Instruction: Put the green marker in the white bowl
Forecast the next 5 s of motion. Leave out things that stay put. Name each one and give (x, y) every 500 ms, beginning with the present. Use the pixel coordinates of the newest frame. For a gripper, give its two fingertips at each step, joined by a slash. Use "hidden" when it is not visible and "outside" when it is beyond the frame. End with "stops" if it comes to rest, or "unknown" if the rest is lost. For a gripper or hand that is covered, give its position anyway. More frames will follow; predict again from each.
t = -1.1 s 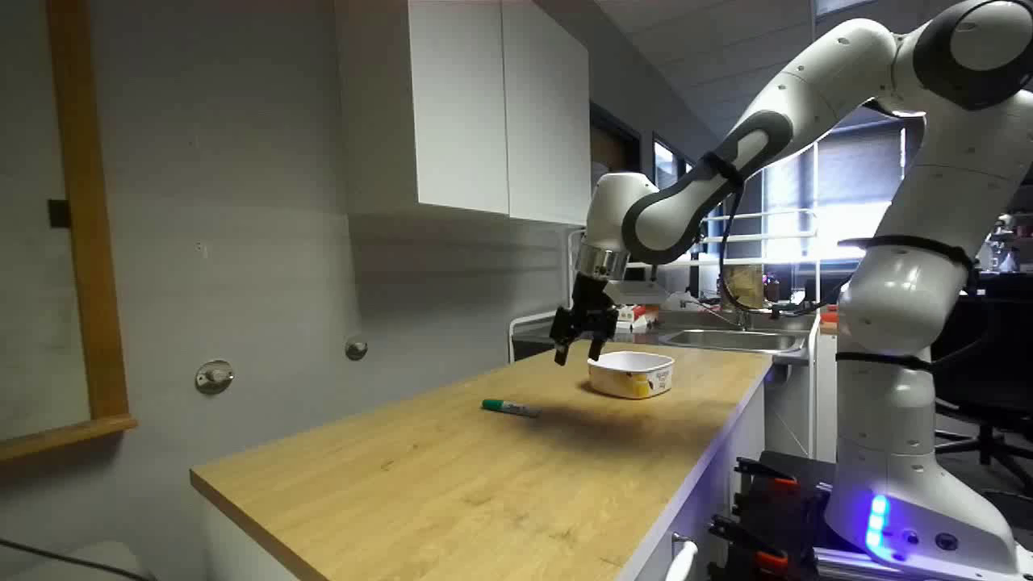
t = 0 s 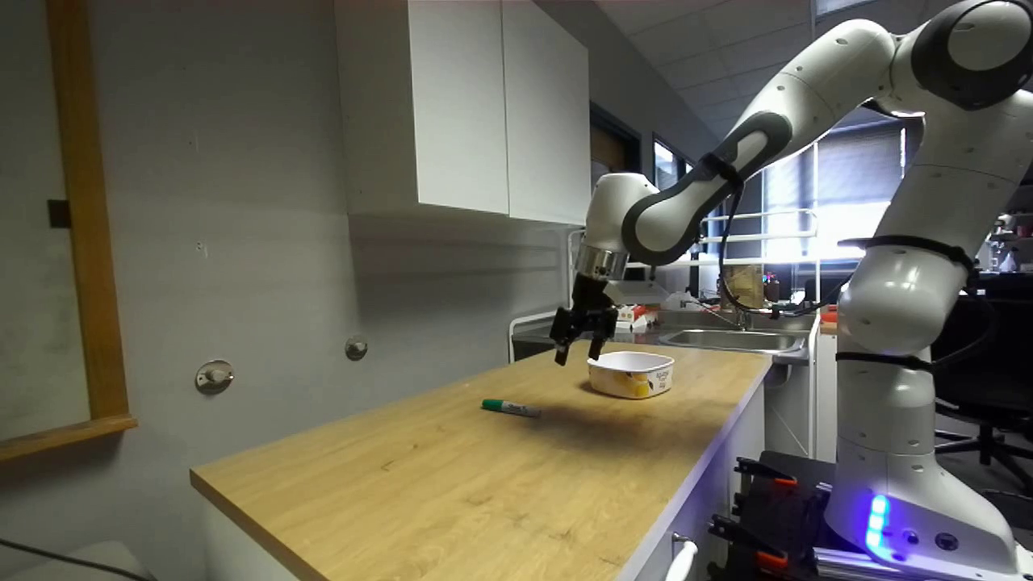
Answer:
green marker: (512, 408) (512, 408) (512, 408) (512, 408) (512, 408) (512, 407) (512, 401) (513, 382) (525, 348) (550, 341) (577, 337)
gripper: (591, 357)/(560, 362) (578, 357)/(549, 365) (551, 356)/(523, 368) (538, 379)/(510, 393) (530, 404)/(505, 418) (517, 402)/(508, 407) (515, 402)/(509, 405) (509, 380)/(502, 383) (524, 347)/(517, 348) (551, 342)/(544, 342) (577, 339)/(570, 339)

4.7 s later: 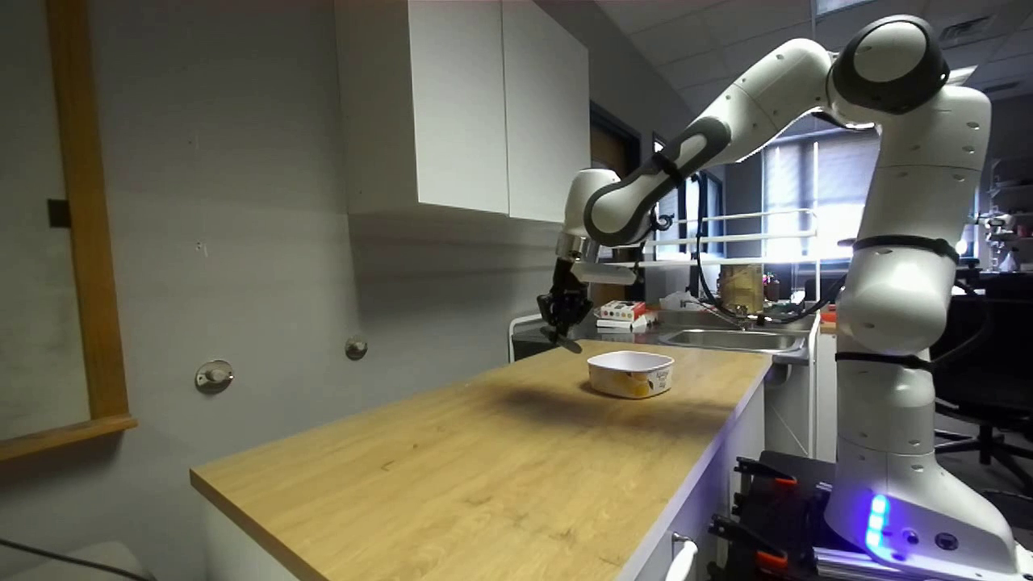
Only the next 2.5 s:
green marker: (560, 339) (592, 336) (608, 344) (623, 352) hidden hidden
gripper: (561, 341)/(554, 341) (592, 337)/(585, 337) (612, 342)/(605, 342) (625, 353)/(617, 353) (627, 355)/(620, 355) (636, 353)/(612, 353)

